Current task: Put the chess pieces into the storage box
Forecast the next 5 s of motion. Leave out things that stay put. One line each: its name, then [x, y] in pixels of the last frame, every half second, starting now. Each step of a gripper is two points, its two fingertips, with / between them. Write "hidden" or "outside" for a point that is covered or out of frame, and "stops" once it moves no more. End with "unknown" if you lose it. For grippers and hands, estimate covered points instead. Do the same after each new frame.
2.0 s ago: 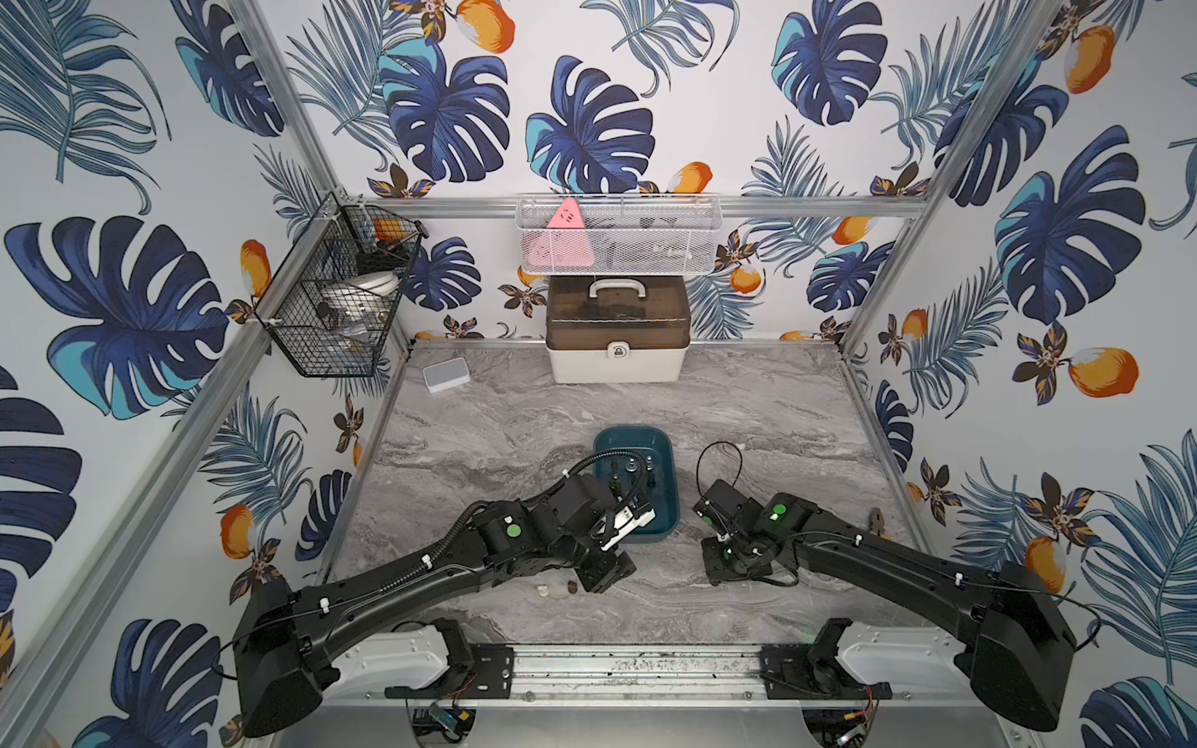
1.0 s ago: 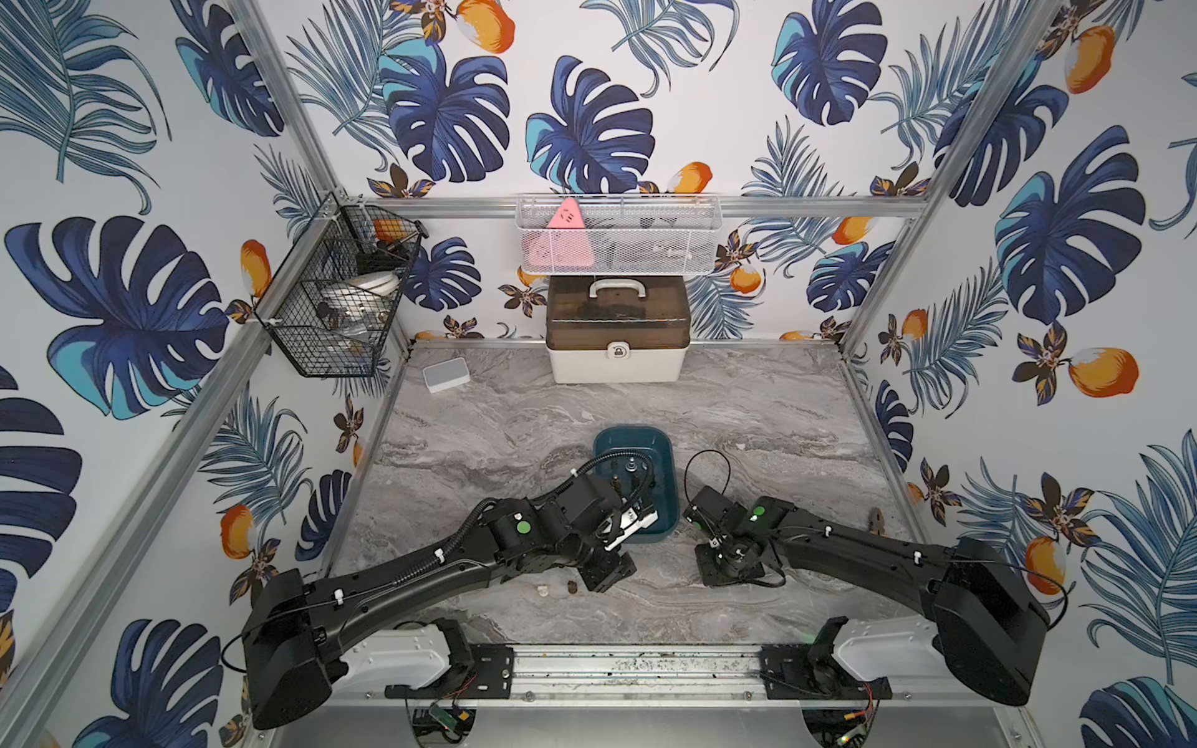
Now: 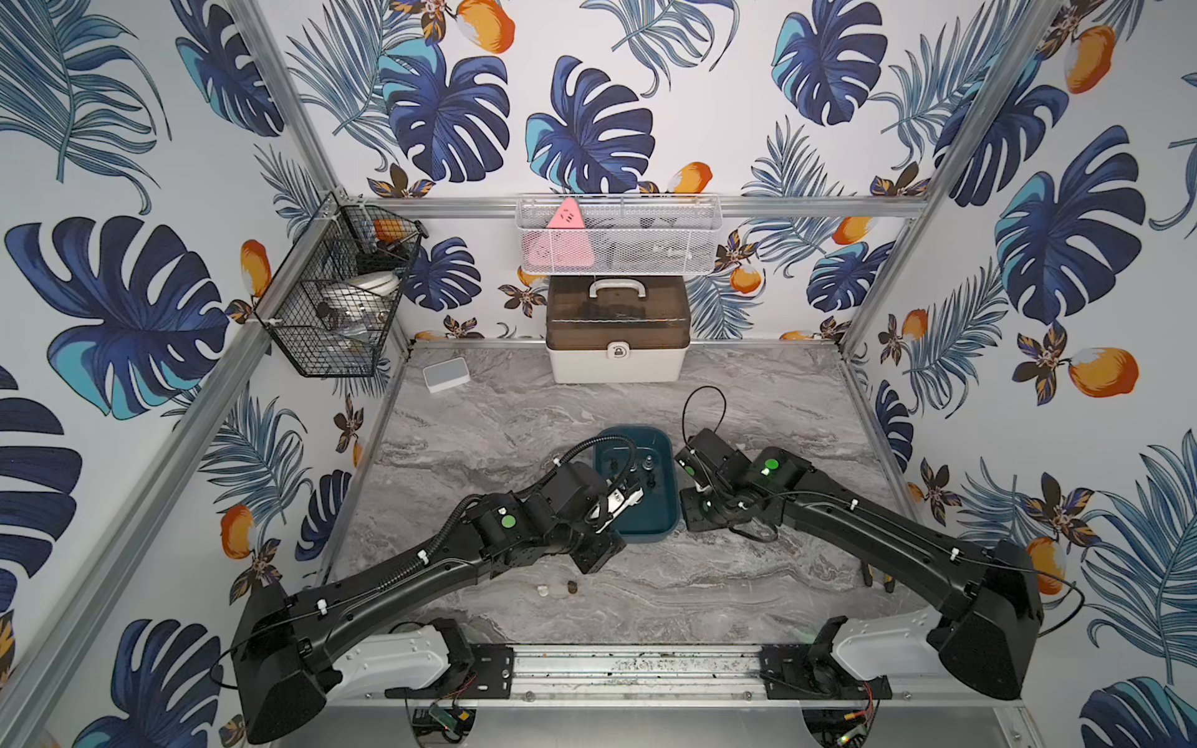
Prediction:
robot's left gripper: [606, 523]/[624, 547] [585, 500]/[606, 518] [576, 491]/[598, 507] [575, 491]/[597, 507] [575, 492]/[597, 507] [575, 492]/[597, 507] [574, 492]/[596, 505] [518, 521]/[544, 521] [517, 580]/[541, 577] [533, 594]/[557, 590] [538, 591]/[559, 588]
robot's right gripper: [691, 515]/[699, 514] [654, 489]/[661, 487] [648, 490]/[655, 488] [648, 491]/[655, 489] [649, 494]/[656, 492] [646, 494]/[658, 491] [645, 471]/[665, 466] [638, 525]/[657, 510] [618, 556]/[632, 531] stops

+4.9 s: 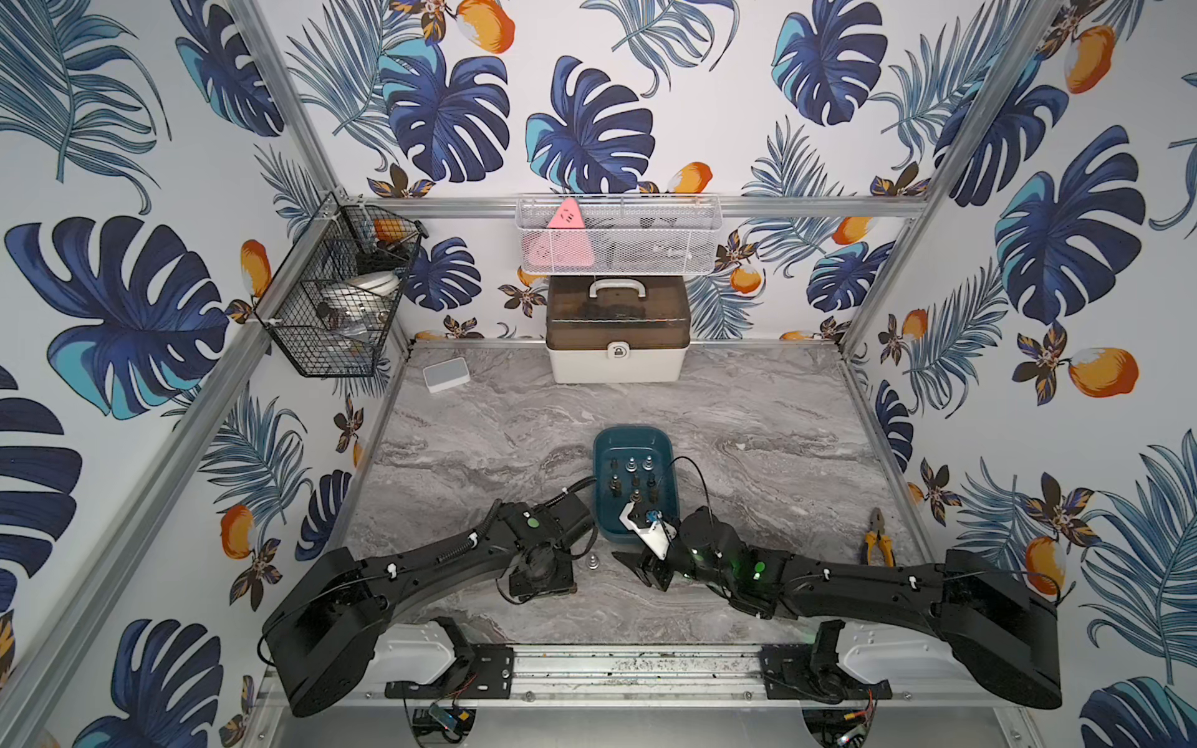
robot's left gripper: [539, 591]/[560, 588] [539, 588]/[553, 586] [542, 583]/[551, 582] [534, 580]/[550, 580] [537, 591]/[552, 591] [542, 591]/[552, 592] [545, 587]/[552, 587] [546, 586]/[551, 586] [555, 562]/[558, 563] [596, 507]/[599, 507] [613, 513]/[616, 514]
robot's right gripper: [614, 554]/[629, 527] [610, 555]/[625, 527] [608, 556]/[623, 528] [607, 557]/[622, 528] [607, 570]/[620, 538] [606, 570]/[619, 537] [609, 567]/[622, 535] [608, 566]/[622, 533] [614, 559]/[631, 526] [656, 501]/[684, 483] [659, 502]/[687, 485]

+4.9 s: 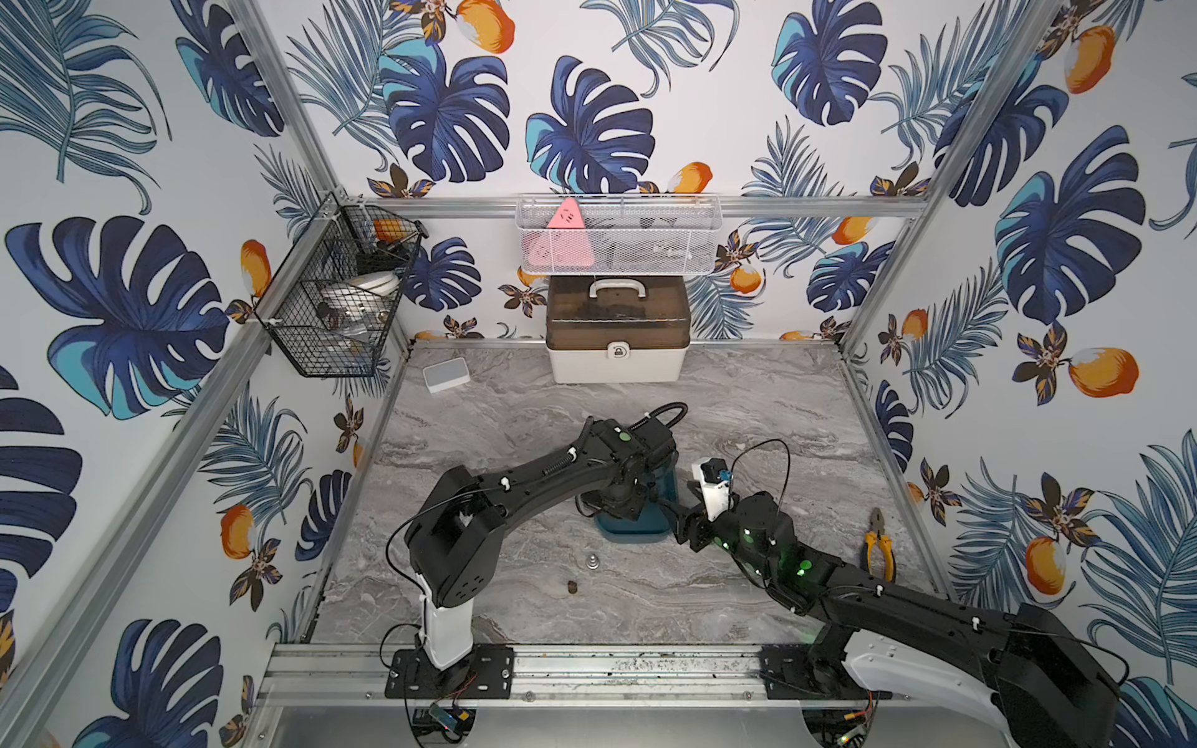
robot's left gripper: [612, 512]/[615, 513] [619, 517]/[622, 518] [616, 518]/[621, 520] [612, 513]/[624, 519] [607, 489]/[624, 495] [612, 504]/[625, 509] [619, 492]/[633, 498] [582, 467]/[601, 471] [576, 468]/[594, 472] [569, 531]/[588, 538] [578, 546]/[598, 554]
robot's right gripper: [660, 501]/[687, 485] [657, 504]/[684, 487] [657, 505]/[683, 487] [657, 505]/[683, 487] [658, 503]/[685, 485] [652, 510]/[678, 492] [653, 508]/[680, 490] [641, 465]/[668, 457] [614, 474]/[632, 468] [642, 522]/[662, 509] [644, 554]/[665, 531]

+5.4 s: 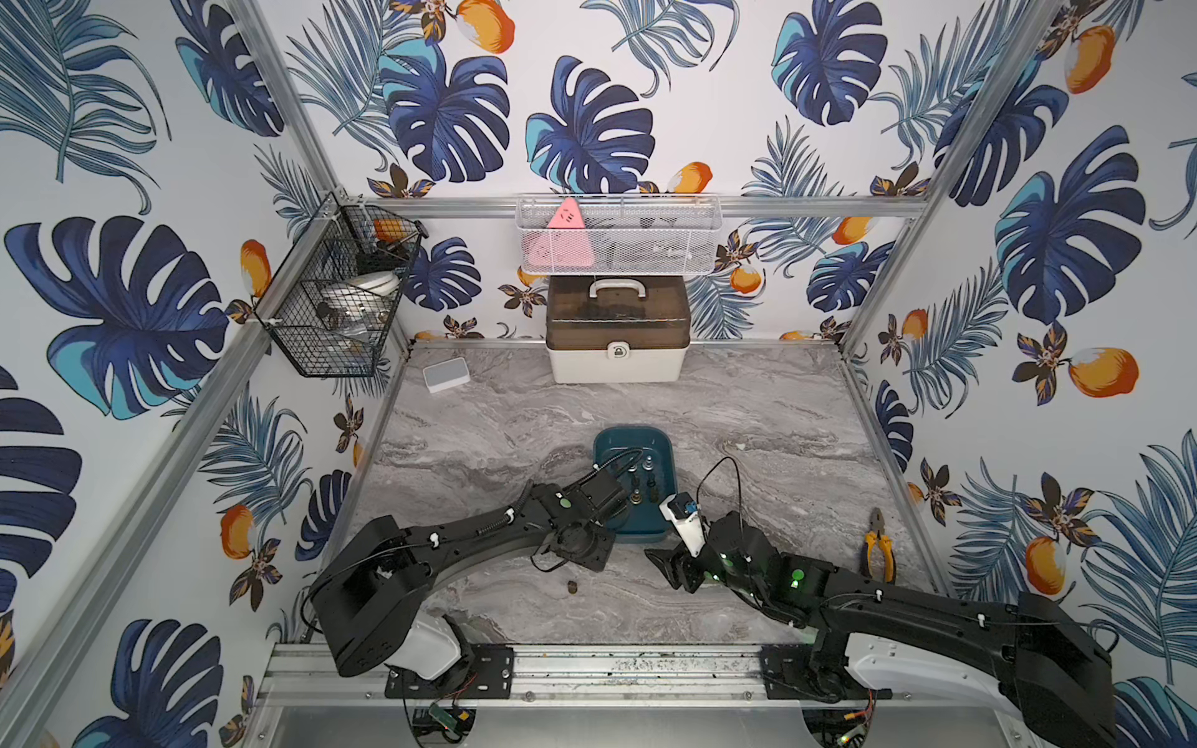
robot's left gripper: [584, 550]/[601, 557] [590, 557]/[602, 562] [593, 555]/[598, 557] [637, 498]/[642, 501] [640, 512]/[644, 515] [635, 510]/[640, 513] [631, 509]/[642, 516] [631, 497]/[649, 507] [580, 491]/[603, 499] [506, 519]/[530, 513] [502, 525]/[526, 519]
robot's right gripper: [646, 552]/[669, 529] [648, 550]/[672, 526] [650, 546]/[674, 523] [679, 511]/[712, 497] [690, 507]/[724, 498] [690, 508]/[724, 499] [689, 509]/[723, 499] [689, 508]/[723, 496] [660, 536]/[686, 513] [583, 584]/[600, 553] [566, 592]/[583, 566]

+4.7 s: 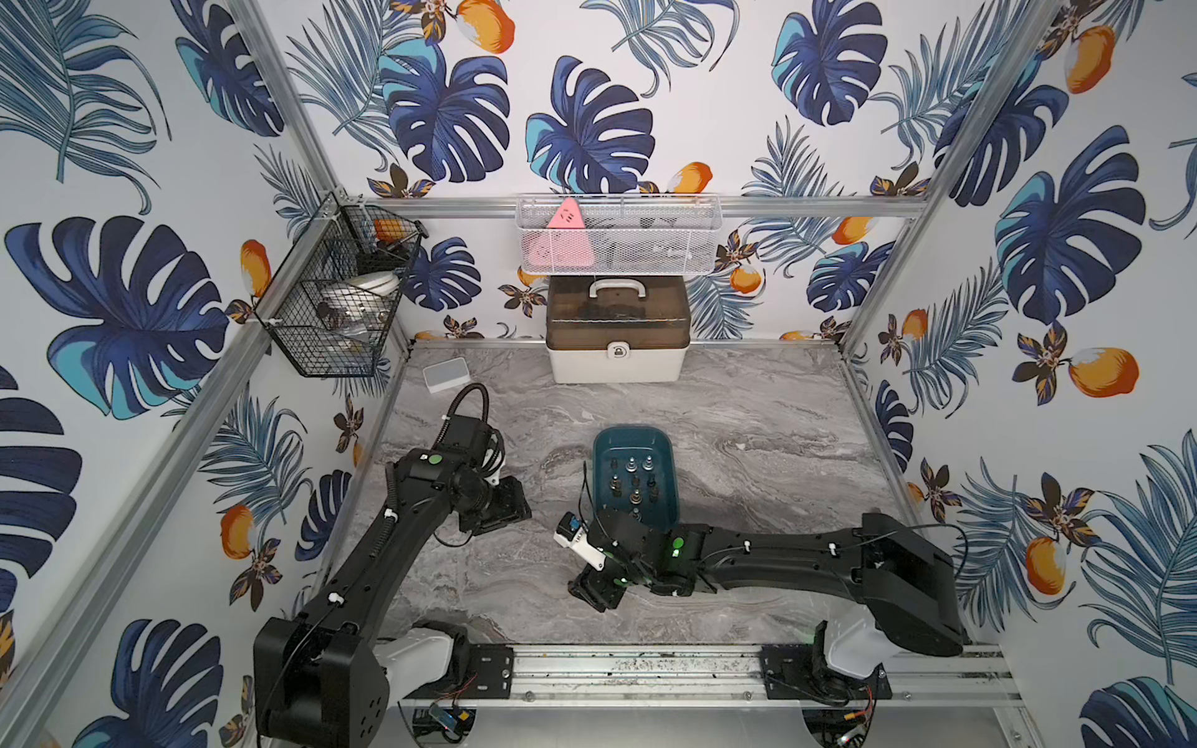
robot's left gripper: [507, 522]/[530, 514] [503, 529]/[527, 523] [506, 528]/[529, 521] [508, 525]/[531, 519] [548, 495]/[569, 497] [563, 495]/[584, 500] [563, 498]/[584, 503] [563, 498]/[583, 503] [564, 497]/[584, 502] [564, 486]/[588, 492] [516, 465]/[557, 467]
robot's right gripper: [571, 591]/[589, 561] [566, 591]/[582, 567] [568, 589]/[577, 576] [572, 586]/[576, 579] [621, 498]/[627, 495] [652, 506]/[659, 504] [650, 509]/[657, 506] [649, 508]/[655, 505] [649, 511]/[658, 506] [641, 502]/[665, 491] [687, 479]/[729, 469]

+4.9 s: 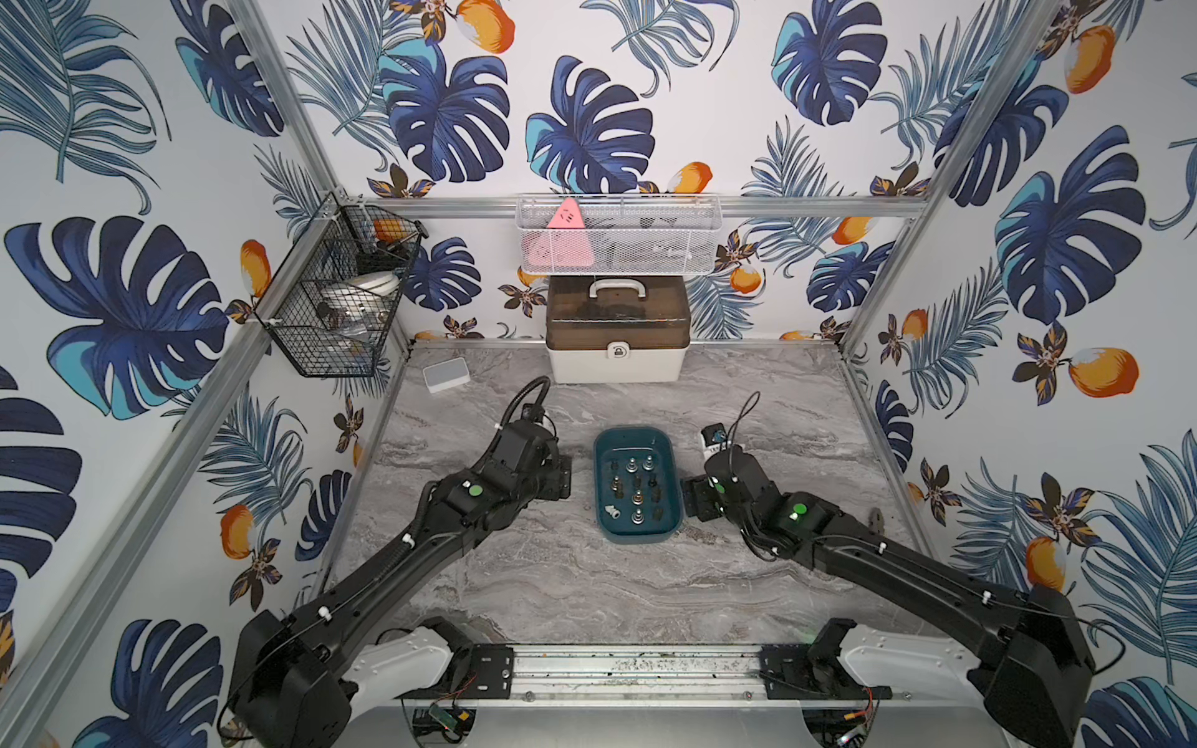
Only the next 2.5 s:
robot's left gripper: [530, 463]/[569, 466] [467, 470]/[517, 467] [458, 462]/[505, 459] [464, 438]/[510, 437] [476, 447]/[519, 450] [474, 455]/[518, 458]
robot's right gripper: [681, 482]/[720, 471] [729, 460]/[774, 458] [750, 461]/[791, 463] [757, 436]/[800, 440] [747, 445]/[791, 447] [747, 452]/[790, 454]

